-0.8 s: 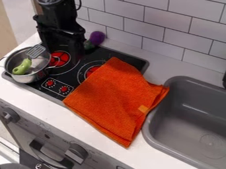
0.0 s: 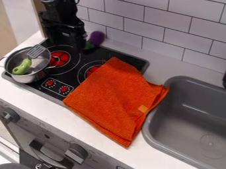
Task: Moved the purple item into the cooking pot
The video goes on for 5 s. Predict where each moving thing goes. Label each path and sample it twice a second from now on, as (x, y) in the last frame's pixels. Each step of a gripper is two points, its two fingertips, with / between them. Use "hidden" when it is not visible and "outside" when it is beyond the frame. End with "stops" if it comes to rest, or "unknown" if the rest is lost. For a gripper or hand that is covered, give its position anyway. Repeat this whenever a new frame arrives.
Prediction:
purple toy eggplant: (94, 40) (94, 40) (94, 40) (94, 40) (93, 40) (93, 40) (92, 40) (92, 40) (88, 41) (84, 41) (81, 36)
black robot gripper: (55, 43)/(79, 52) (53, 43)/(76, 50) (63, 41)/(84, 47) (73, 40)/(93, 44) (75, 42)/(94, 45) (76, 45)/(95, 46) (79, 46)/(94, 48) (83, 43)/(94, 48) (81, 42)/(88, 47) (77, 40)/(82, 45) (75, 35)/(80, 40)

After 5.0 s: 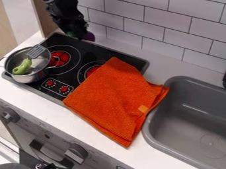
purple toy eggplant: (81, 36) (63, 34) (31, 39) (22, 49) (18, 57) (24, 59) (27, 59) (28, 64) (29, 70) stops
black robot gripper: (75, 35)/(80, 40) (55, 34)/(59, 39) (24, 38)/(26, 43) (15, 48)/(15, 53) (11, 56)/(10, 61) (18, 58)/(17, 63) (21, 57)/(21, 62) (22, 54)/(22, 60) (20, 49)/(21, 56) (18, 36)/(24, 43) (41, 28)/(58, 35)

